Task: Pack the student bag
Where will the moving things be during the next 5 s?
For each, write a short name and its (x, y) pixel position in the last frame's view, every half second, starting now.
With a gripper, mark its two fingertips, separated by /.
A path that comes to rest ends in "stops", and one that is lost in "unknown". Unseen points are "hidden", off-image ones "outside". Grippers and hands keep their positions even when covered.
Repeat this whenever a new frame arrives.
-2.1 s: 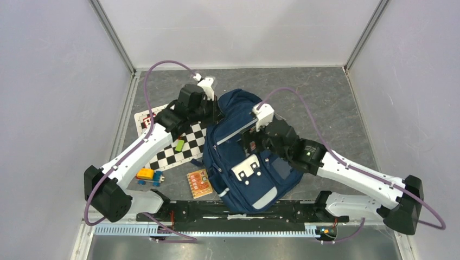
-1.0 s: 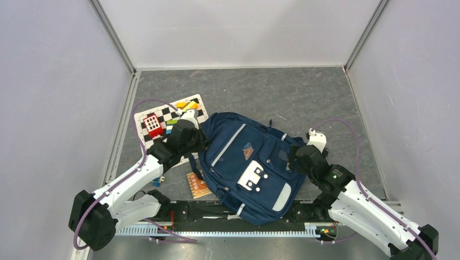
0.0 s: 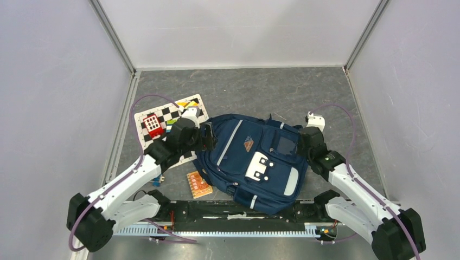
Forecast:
robot's left gripper: (198, 140)/(217, 140) (211, 160)/(231, 165) (216, 169)/(229, 171) (220, 170)/(227, 171) (217, 173)/(226, 173) (220, 174)/(227, 174) (220, 172)/(223, 172) (217, 171)/(217, 171) (212, 168)/(212, 168) stops
robot's right gripper: (299, 143)/(304, 144) (291, 142)/(306, 143) (290, 142)/(305, 143) (290, 141)/(304, 142) (289, 142)/(304, 143) (289, 142)/(303, 143) (288, 142)/(303, 143) (286, 141)/(302, 140) (245, 156)/(256, 141) (218, 171)/(226, 152) (230, 159)/(232, 155)

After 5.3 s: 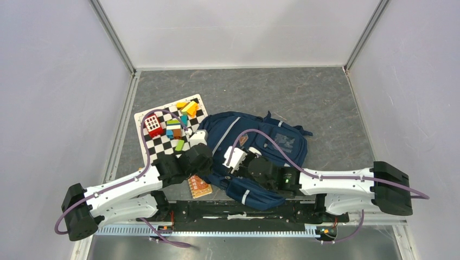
navy blue backpack: (253, 159) (253, 159) (256, 157) (255, 159) (259, 158) (263, 157) (266, 155) (270, 154) (274, 153) (277, 152) (281, 151)
small orange notebook: (200, 183) (200, 183) (200, 183) (200, 183) (202, 182) (203, 181) (205, 179) (207, 178) (209, 177) (211, 175) (212, 174)
robot's left gripper: (211, 165)/(211, 165) (211, 164)/(211, 164) (208, 152)/(208, 152) (210, 141)/(210, 141) (223, 125)/(223, 125) (232, 121)/(232, 121) (197, 109)/(217, 113) (177, 165)/(197, 160) (181, 190)/(196, 181) (199, 182)/(200, 181) (198, 166)/(198, 166)
robot's right gripper: (229, 162)/(235, 151) (224, 168)/(230, 156) (230, 161)/(230, 161) (233, 164)/(233, 164) (236, 167)/(236, 167) (238, 166)/(238, 166) (242, 159)/(242, 159) (257, 145)/(257, 145) stops

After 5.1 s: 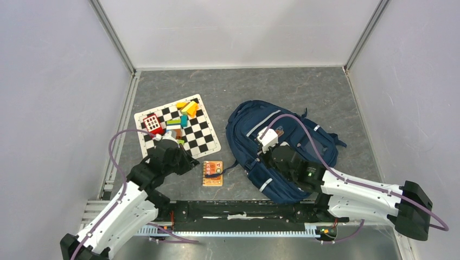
robot's left gripper: (198, 163)/(198, 163) (189, 176)/(204, 169) (188, 178)/(203, 169) (194, 187)/(206, 179) (208, 187)/(216, 179) (204, 180)/(211, 173) (204, 178)/(206, 176) (204, 178)/(205, 177) (205, 172)/(207, 172) (214, 163)/(219, 162) (201, 159)/(220, 158)
robot's right gripper: (258, 149)/(258, 149) (245, 160)/(257, 150) (210, 160)/(222, 147) (206, 162)/(212, 155) (209, 166)/(214, 160) (217, 170)/(223, 163) (213, 163)/(217, 158) (217, 159)/(217, 159) (213, 158)/(213, 158) (232, 158)/(234, 156) (229, 158)/(237, 150)

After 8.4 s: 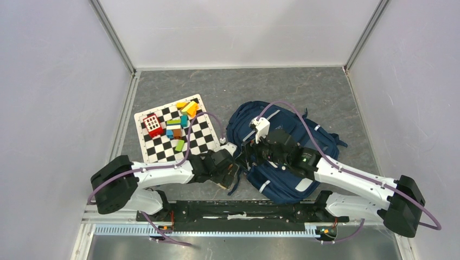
small orange notebook: (226, 175) (226, 175) (224, 176) (221, 178) (234, 182) (234, 181) (232, 180) (231, 180) (230, 181) stops
robot's left gripper: (213, 171)/(230, 181) (215, 171)/(233, 180) (217, 172)/(231, 177) (210, 176)/(223, 180) (208, 176)/(218, 178) (208, 181)/(226, 183) (215, 180)/(233, 179) (221, 177)/(237, 176) (224, 178)/(237, 176) (218, 181)/(228, 179) (222, 174)/(229, 171)
robot's right gripper: (236, 159)/(249, 149) (237, 159)/(250, 149) (238, 158)/(251, 149) (234, 162)/(245, 153) (224, 165)/(235, 157) (233, 183)/(243, 177) (236, 189)/(243, 187) (240, 186)/(246, 185) (236, 185)/(241, 185) (231, 184)/(236, 183) (229, 184)/(234, 183)

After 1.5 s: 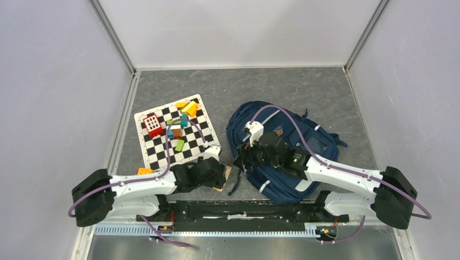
small orange notebook: (220, 177) (234, 182) (234, 182) (232, 180) (231, 180) (230, 181) (229, 180) (229, 177) (228, 177) (221, 174) (215, 145)
robot's left gripper: (210, 176)/(224, 179) (209, 176)/(218, 178) (208, 181)/(225, 183) (215, 180)/(232, 179) (221, 177)/(237, 176) (225, 178)/(238, 176) (219, 181)/(228, 179) (222, 174)/(228, 171) (223, 181)/(230, 179) (220, 179)/(222, 179) (215, 145)/(217, 144)
robot's right gripper: (234, 162)/(246, 153) (224, 165)/(234, 157) (232, 181)/(243, 174) (236, 189)/(243, 188) (240, 186)/(247, 185) (236, 185)/(241, 185) (231, 184)/(236, 183) (230, 184)/(234, 183) (229, 184)/(234, 183) (232, 183)/(240, 182) (237, 146)/(256, 140)

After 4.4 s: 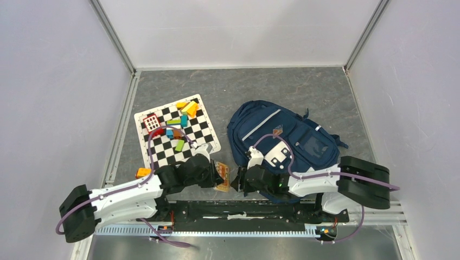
small orange notebook: (221, 177) (216, 148) (210, 122) (207, 123) (211, 123) (219, 123) (232, 123) (244, 123) (250, 129) hidden hidden
robot's left gripper: (220, 180)/(222, 180) (215, 147)/(217, 147) (209, 127)/(211, 126) (206, 127)/(208, 127) (210, 127)/(212, 127) (221, 129)/(222, 129) (241, 130)/(242, 130) (250, 127)/(251, 126) (253, 136)/(259, 134) (240, 128)/(251, 128) (248, 122)/(252, 123)
robot's right gripper: (231, 183)/(238, 182) (236, 151)/(254, 145) (236, 119)/(255, 112) (239, 130)/(252, 124) (246, 123)/(251, 121) (253, 120)/(253, 120) (257, 120)/(257, 120) stops

